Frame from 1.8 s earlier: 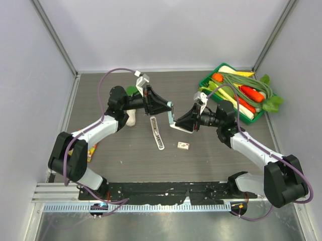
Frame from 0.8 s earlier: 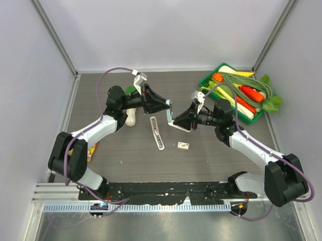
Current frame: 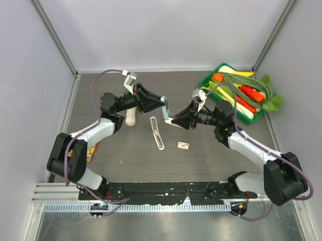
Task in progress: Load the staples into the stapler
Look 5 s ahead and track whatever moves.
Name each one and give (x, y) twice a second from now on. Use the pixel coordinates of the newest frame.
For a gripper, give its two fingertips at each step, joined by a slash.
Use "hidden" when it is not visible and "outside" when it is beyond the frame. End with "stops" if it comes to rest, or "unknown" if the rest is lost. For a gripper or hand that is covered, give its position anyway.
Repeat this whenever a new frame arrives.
light blue and white stapler: (171, 115) (172, 121) (172, 123) (173, 125) (173, 125) (173, 124) (173, 121) (174, 119) (177, 119) (184, 119) (189, 119)
robot's left gripper: (164, 99)/(164, 102) (166, 103)/(166, 107) (168, 107)/(167, 111) (169, 108)/(169, 113) (170, 109)/(169, 113) (169, 108)/(169, 112) (167, 104)/(167, 108) (166, 100)/(166, 107) (165, 96)/(166, 109) (154, 90)/(159, 103) (139, 90)/(147, 101)
robot's right gripper: (172, 121)/(173, 117) (172, 129)/(174, 123) (175, 128)/(176, 118) (173, 128)/(174, 119) (171, 129)/(172, 124) (171, 128)/(171, 124) (172, 124)/(173, 120) (173, 122)/(174, 119) (175, 121)/(176, 118) (182, 122)/(184, 119) (188, 124)/(191, 121)

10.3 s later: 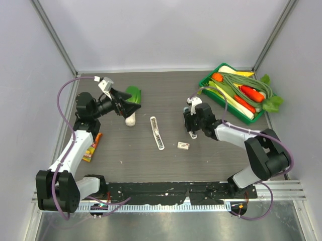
small staple box: (183, 146) (183, 146) (183, 146) (183, 146) (183, 146) (182, 144) (179, 141) (175, 133) (179, 134) (184, 137) (183, 137)
robot's left gripper: (131, 95)/(140, 104) (129, 97)/(139, 106) (125, 100)/(136, 109) (125, 107)/(136, 114) (126, 108)/(136, 115) (126, 109)/(137, 116) (130, 113)/(139, 117) (142, 124)/(149, 126) (160, 134)/(163, 135) (172, 135)/(175, 136) (173, 133)/(177, 134)
robot's right gripper: (186, 125)/(194, 122) (191, 131)/(199, 125) (182, 146)/(184, 136) (181, 147)/(183, 137) (182, 148)/(184, 138) (183, 148)/(184, 142) (182, 145)/(183, 140) (174, 135)/(175, 130) (180, 137)/(181, 131) (184, 139)/(185, 133) (183, 141)/(184, 135)

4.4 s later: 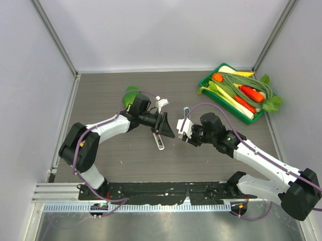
robot's left gripper: (172, 135)/(175, 136) (173, 132)/(177, 134) (174, 134)/(177, 135) (175, 134)/(178, 135) (177, 136)/(180, 137) (177, 137)/(180, 138) (180, 137)/(181, 137) stops

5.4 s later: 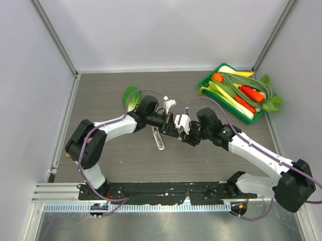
robot's left gripper: (180, 137)/(180, 137) (181, 138)/(181, 138) (180, 137)/(180, 137) (179, 135)/(179, 135) (178, 134)/(178, 134) (178, 133)/(178, 133) (178, 134)/(178, 134) (178, 134)/(178, 134) (175, 130)/(175, 130) (174, 131)/(177, 131) (177, 133)/(178, 134)
robot's right gripper: (182, 140)/(184, 134) (182, 140)/(184, 131) (186, 138)/(189, 126) (191, 143)/(194, 130) (189, 143)/(192, 131) (188, 141)/(190, 131) (187, 141)/(189, 132) (187, 139)/(188, 133) stops

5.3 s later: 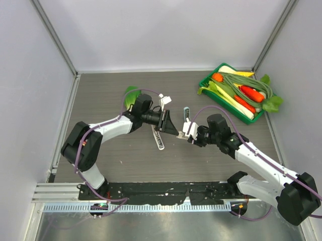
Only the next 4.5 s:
robot's left gripper: (178, 133)/(179, 134) (178, 134)/(179, 134) (179, 136)/(179, 136) (179, 136)/(179, 136) (176, 131)/(176, 131) (172, 125)/(173, 126) (174, 134)/(176, 135) (174, 133)/(176, 133) (174, 131)/(176, 131) (176, 133)/(178, 134)

